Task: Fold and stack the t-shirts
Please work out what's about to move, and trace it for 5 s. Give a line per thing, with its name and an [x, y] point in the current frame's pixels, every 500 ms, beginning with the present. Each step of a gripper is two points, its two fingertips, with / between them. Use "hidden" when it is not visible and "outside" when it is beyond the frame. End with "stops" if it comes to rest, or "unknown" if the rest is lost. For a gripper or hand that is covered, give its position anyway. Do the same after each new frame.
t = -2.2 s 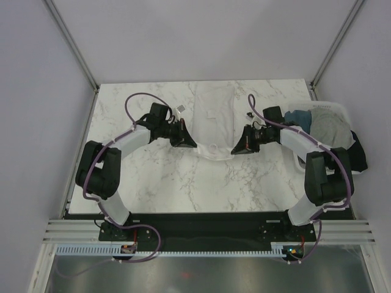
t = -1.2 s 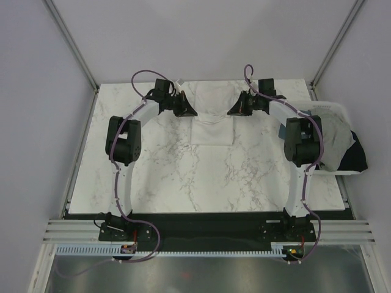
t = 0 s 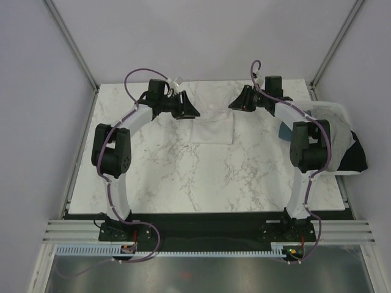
white t-shirt: [213, 113] [213, 113] [213, 113] [213, 113] [213, 113] [213, 113] [213, 113] [213, 113] [213, 113] [213, 113] [212, 122]
robot's left gripper: [196, 117]/[200, 115] [205, 135]/[210, 133] [204, 137]/[209, 135] [204, 137]/[209, 135] [199, 126]/[206, 124] [188, 138]/[197, 134] [188, 141]/[196, 136] [189, 141]/[196, 137] [192, 141]/[195, 139] [193, 142]/[193, 142] [191, 145]/[191, 145]
robot's right gripper: [229, 107]/[232, 108] [216, 117]/[218, 118] [213, 120]/[216, 121] [214, 102]/[217, 103] [230, 111]/[234, 112] [230, 135]/[233, 137] [231, 142]/[235, 144] [227, 142]/[231, 144] [227, 142]/[230, 143] [229, 142]/[229, 142] [233, 148]/[233, 148]

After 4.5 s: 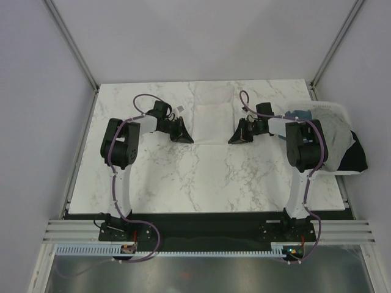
white t-shirt: [213, 113] [212, 123] [213, 129] [214, 133] [214, 123] [212, 120] [208, 125] [207, 136] [206, 139] [205, 134] [203, 134]
robot's left gripper: [193, 142]/[193, 142] [191, 144]/[191, 144] [196, 141]/[196, 141] [195, 133]/[195, 133] [193, 114]/[193, 114] [191, 124]/[191, 124] [194, 143]/[194, 143] [191, 146]/[191, 146] [189, 141]/[189, 141] [180, 130]/[180, 130] [172, 117]/[182, 115]
robot's right gripper: [230, 143]/[230, 143] [233, 146]/[233, 146] [234, 141]/[234, 141] [231, 131]/[231, 131] [226, 110]/[226, 110] [229, 115]/[229, 115] [227, 136]/[227, 136] [227, 137]/[227, 137] [223, 128]/[223, 128] [215, 116]/[215, 116] [216, 108]/[220, 108]

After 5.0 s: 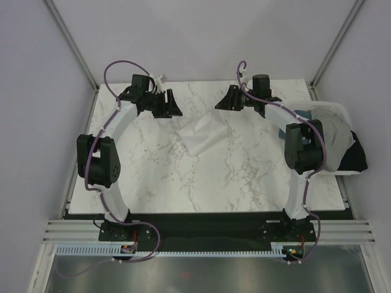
white t-shirt: [203, 134] [203, 134] [203, 134] [205, 134] [206, 133] [199, 131] [177, 127] [148, 122] [120, 112] [106, 106] [104, 105]
robot's left gripper: [172, 117]/[182, 115] [172, 137]/[180, 132] [167, 146]/[175, 139] [179, 138]/[184, 130] [189, 137]/[193, 131] [189, 133]/[189, 133] [163, 125]/[163, 125] [132, 123]/[132, 123] [104, 110]/[104, 110] [93, 104]/[93, 104] [86, 99]/[98, 103]
robot's right gripper: [216, 108]/[220, 108] [206, 116]/[209, 116] [206, 124]/[208, 125] [213, 126]/[216, 128] [213, 128]/[216, 130] [215, 130]/[218, 131] [227, 107]/[232, 104] [231, 111]/[236, 109] [233, 112]/[239, 110] stops

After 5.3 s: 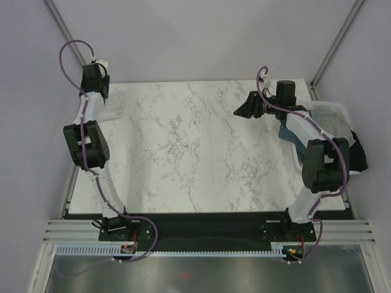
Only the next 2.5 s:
robot's left gripper: [88, 92]/[101, 93] [121, 110]/[129, 108] [127, 109]/[133, 105] [128, 110]/[129, 104] [131, 110]/[131, 104] [136, 85]/[136, 79]

